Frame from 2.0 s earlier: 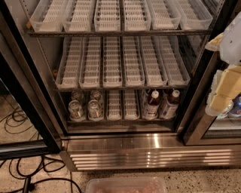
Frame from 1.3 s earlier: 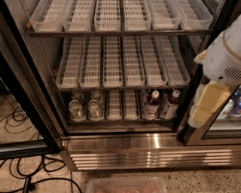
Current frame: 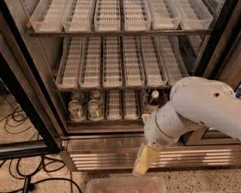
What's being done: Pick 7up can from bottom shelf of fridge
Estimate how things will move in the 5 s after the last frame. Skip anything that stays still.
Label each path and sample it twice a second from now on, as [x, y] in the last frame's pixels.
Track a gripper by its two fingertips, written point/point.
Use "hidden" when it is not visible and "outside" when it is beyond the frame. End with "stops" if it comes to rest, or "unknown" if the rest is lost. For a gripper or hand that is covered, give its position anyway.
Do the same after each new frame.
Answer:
robot gripper: [136, 175]/[142, 116] [131, 176]/[139, 118] [119, 179]/[132, 125] [107, 174]/[124, 124] [101, 171]/[120, 123] [96, 172]/[118, 126] [92, 180]/[116, 133] [84, 173]/[113, 132] [78, 158]/[110, 122] [76, 148]/[112, 117] [75, 145]/[112, 115]

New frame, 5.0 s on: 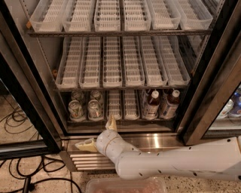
robot gripper: [75, 145]/[112, 115] [76, 141]/[111, 113] [76, 134]/[107, 110] [78, 130]/[106, 109] [79, 126]/[104, 109] [81, 124]/[107, 107] [82, 122]/[106, 107] [83, 121]/[104, 107] [84, 119]/[104, 107] [84, 117]/[103, 105] [84, 116]/[103, 105]

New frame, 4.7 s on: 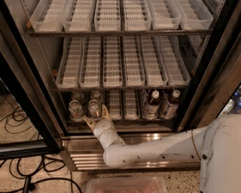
7up can: [95, 110] [95, 110] [95, 110] [95, 110] [95, 110] [94, 109] [93, 108] [93, 106] [98, 106] [110, 103] [112, 103]
7up can: [97, 100] [97, 100] [97, 100] [97, 100] [97, 100] [97, 100] [97, 100] [97, 100] [96, 101] [96, 107] [96, 109]
robot gripper: [84, 117]/[103, 105] [84, 115]/[103, 105] [85, 113]/[103, 104] [86, 112]/[103, 104] [86, 112]/[103, 104] [85, 111]/[102, 103] [84, 110]/[101, 102] [84, 109]/[100, 99] [90, 110]/[106, 98] [100, 107]/[116, 94] [103, 106]/[118, 94]

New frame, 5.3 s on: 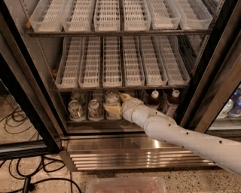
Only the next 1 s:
7up can: [113, 103] [114, 116] [116, 131]
robot gripper: [104, 106]/[119, 93] [105, 119]/[120, 106] [107, 133]/[122, 119]

